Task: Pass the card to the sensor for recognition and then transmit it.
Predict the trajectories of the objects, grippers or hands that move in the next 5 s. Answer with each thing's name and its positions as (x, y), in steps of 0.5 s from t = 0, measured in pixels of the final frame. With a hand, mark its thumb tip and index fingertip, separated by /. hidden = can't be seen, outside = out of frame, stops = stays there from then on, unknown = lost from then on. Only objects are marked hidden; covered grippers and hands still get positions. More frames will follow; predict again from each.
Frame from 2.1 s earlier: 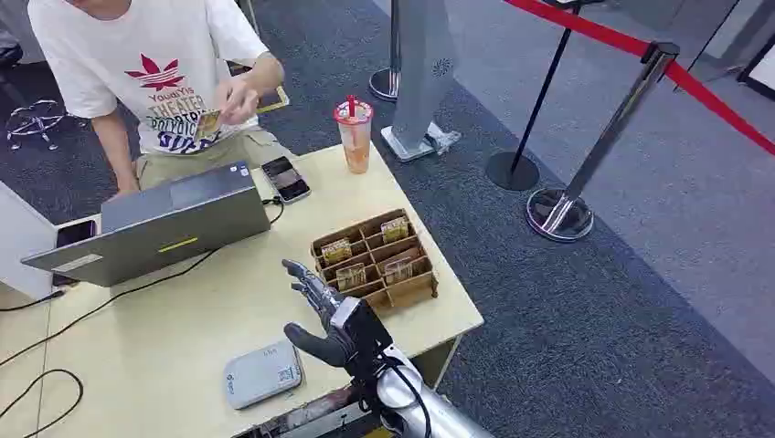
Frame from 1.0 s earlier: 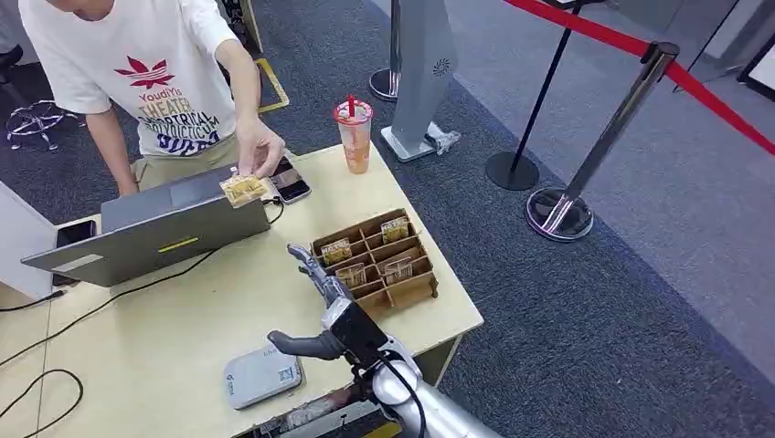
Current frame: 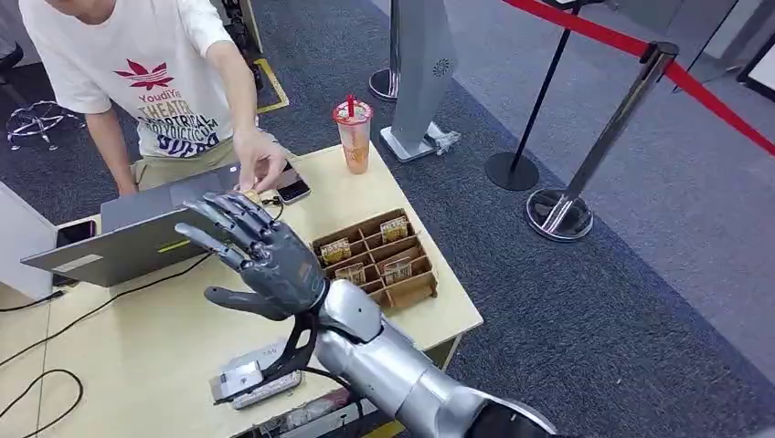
yellow printed card: (245, 203) (215, 225) (201, 244) (206, 246) hidden hidden hidden (206, 364) (216, 360) (234, 352) (252, 345)
robot hand: (207, 293)/(177, 226) (209, 279)/(169, 218) (213, 270)/(172, 219) (220, 254)/(199, 231) (222, 247)/(217, 233) (223, 253)/(217, 241) (220, 292)/(211, 278) (216, 331)/(206, 315) (224, 343)/(215, 328) (240, 338)/(233, 323) (257, 333)/(252, 318)
human hand on the right: (245, 189)/(257, 192) (220, 198)/(236, 204) (208, 206)/(225, 215) (212, 210)/(232, 217) (225, 194)/(248, 191) (221, 122)/(232, 126) (237, 138)/(248, 142) (253, 154)/(265, 157) (259, 161)/(271, 163) stops
human hand on the left: (139, 196)/(128, 207) (139, 196)/(128, 207) (139, 196)/(128, 207) (139, 196)/(128, 207) (139, 196)/(128, 207) (143, 193)/(133, 205) (160, 179)/(154, 195) (177, 164)/(175, 185) (184, 158)/(185, 182) stops

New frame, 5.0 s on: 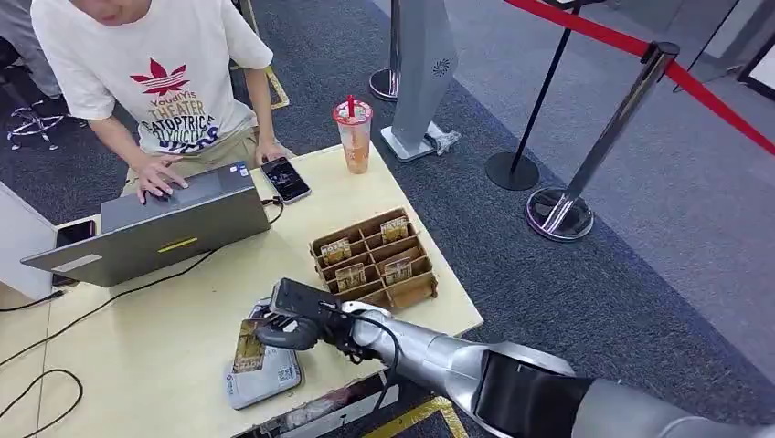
yellow printed card: (252, 345) (273, 354) (283, 358) (280, 344) (264, 306) (248, 238) (233, 154) (232, 145) (245, 161) (250, 147) (255, 132)
robot hand: (257, 333)/(252, 318) (278, 341)/(273, 327) (288, 345)/(284, 331) (287, 332)/(284, 317) (276, 296)/(273, 278) (264, 231)/(261, 211) (248, 153)/(241, 136) (244, 149)/(235, 136) (265, 179)/(258, 159) (277, 196)/(274, 153) (289, 212)/(291, 147)
human hand on the right: (259, 161)/(271, 163) (259, 161)/(271, 163) (259, 161)/(271, 163) (255, 154)/(267, 158) (245, 136)/(255, 146) (236, 131)/(248, 139) (232, 134)/(246, 139) (235, 142)/(245, 148) (241, 156)/(250, 160) (248, 140)/(256, 147) (254, 124)/(262, 134)

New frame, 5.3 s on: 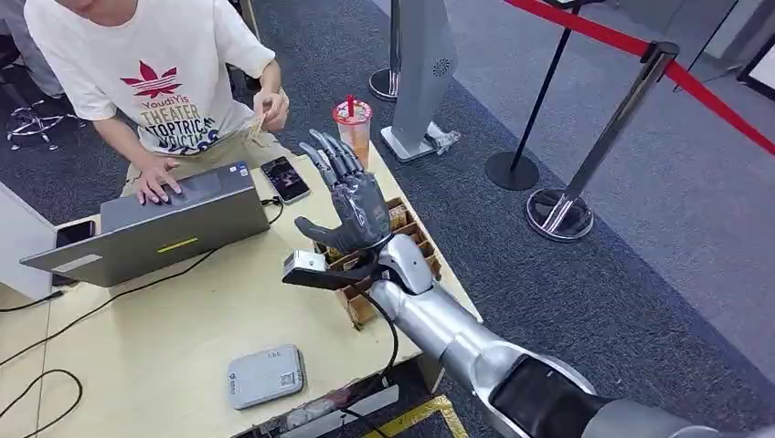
robot hand: (297, 221)/(300, 144) (334, 243)/(331, 170) (370, 265)/(362, 197) (390, 279)/(373, 214) (391, 273)/(381, 247) (383, 269)/(375, 250) (377, 267)/(367, 244) (379, 266)/(371, 237) (387, 262)/(378, 229) (397, 257)/(390, 227) (402, 260)/(398, 231)
human hand on the right: (258, 115)/(265, 126) (263, 133)/(272, 141) (269, 151)/(278, 156) (269, 155)/(279, 159) (269, 155)/(279, 159) (268, 155)/(278, 159) stops
human hand on the left: (177, 162)/(180, 191) (128, 115)/(120, 122) (79, 68)/(59, 54) (74, 21)/(54, 11) (75, 14)/(57, 5) (105, 82)/(91, 84) (138, 154)/(128, 167) (154, 175)/(144, 186) (162, 182)/(153, 192) stops

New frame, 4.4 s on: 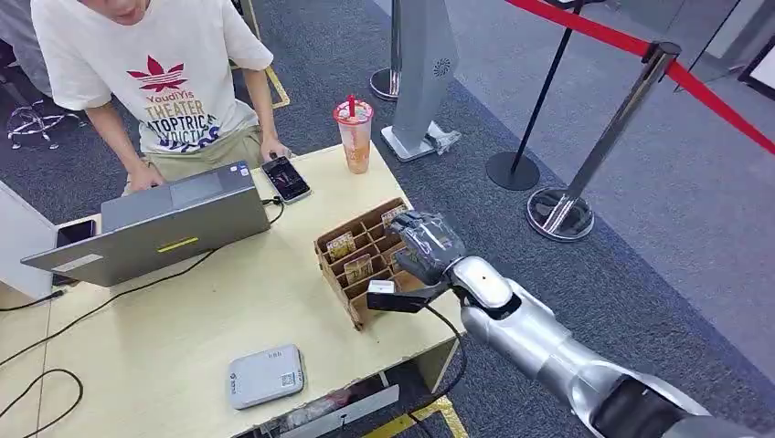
yellow printed card: hidden hidden hidden hidden hidden (271, 144) (302, 120) (327, 171) stops
robot hand: (396, 256)/(389, 226) (401, 260)/(397, 230) (402, 267)/(395, 245) (400, 264)/(392, 241) (403, 258)/(396, 233) (407, 255)/(400, 227) (413, 252)/(404, 224) (414, 253)/(406, 225) (419, 248)/(411, 229) (423, 244)/(414, 225) (420, 242)/(411, 219)
human hand on the right: (264, 157)/(276, 160) (263, 157)/(275, 160) (263, 157)/(275, 160) (263, 157)/(275, 160) (263, 157)/(275, 160) (265, 147)/(276, 152) (297, 115)/(311, 117) (269, 154)/(280, 159) (260, 160)/(272, 161) stops
human hand on the left: (163, 182)/(155, 191) (162, 182)/(154, 192) (162, 183)/(154, 192) (162, 183)/(154, 192) (162, 183)/(154, 192) (163, 182)/(154, 192) (163, 182)/(154, 192) (163, 182)/(154, 191) (172, 165)/(167, 175) (194, 164)/(192, 187) (188, 165)/(186, 186)

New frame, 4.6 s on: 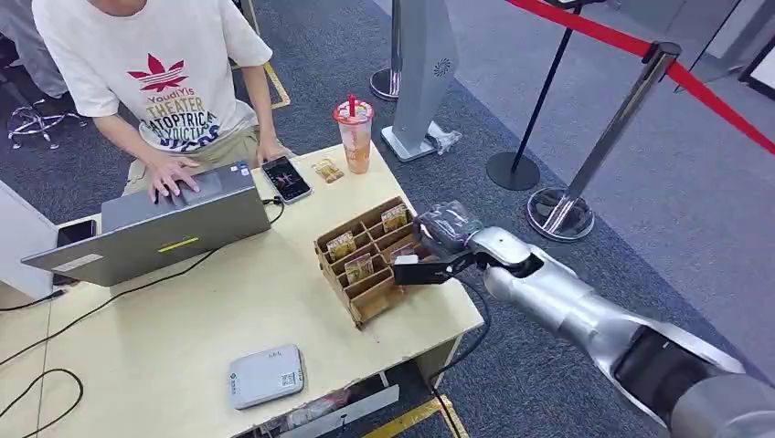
robot hand: (424, 243)/(414, 224) (419, 242)/(410, 218) (415, 240)/(405, 213) (412, 239)/(402, 214) (412, 241)/(401, 214) (413, 257)/(399, 228) (411, 267)/(399, 243) (411, 267)/(401, 247) (409, 263)/(399, 244) (408, 259)/(400, 239) (398, 204)/(387, 188)
human hand on the right: (259, 161)/(271, 162) (259, 161)/(271, 162) (259, 161)/(271, 162) (259, 161)/(271, 162) (259, 161)/(271, 162) (259, 161)/(271, 162) (259, 161)/(271, 162) (259, 161)/(271, 162) (259, 161)/(271, 162) (253, 148)/(263, 154) (285, 147)/(298, 154)
human hand on the left: (199, 163)/(197, 189) (185, 165)/(183, 185) (171, 166)/(168, 181) (159, 177)/(149, 187) (149, 187)/(138, 196) stops

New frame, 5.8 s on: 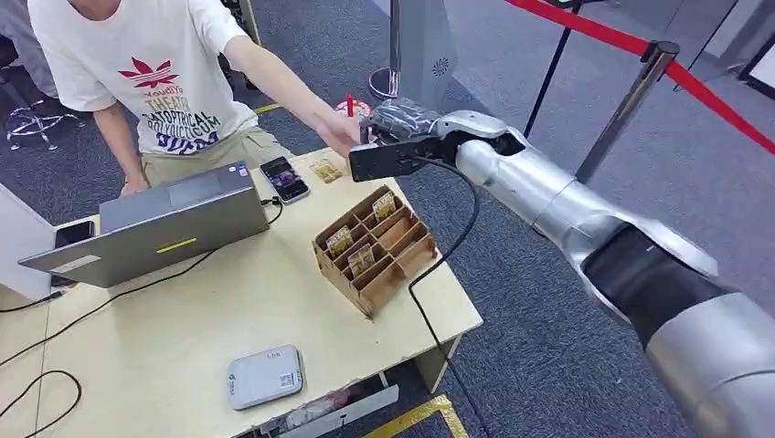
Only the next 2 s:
robot hand: (371, 143)/(362, 127) (344, 151)/(331, 137) (335, 173)/(320, 148) (338, 203)/(322, 159) (332, 240)/(305, 186)
human hand on the right: (348, 152)/(362, 142) (325, 151)/(340, 147) (316, 150)/(330, 149) (316, 150)/(326, 150) (306, 156)/(320, 159)
human hand on the left: (148, 189)/(137, 197) (162, 166)/(158, 180) (176, 160)/(175, 180) (188, 163)/(189, 191) (188, 163)/(188, 190)

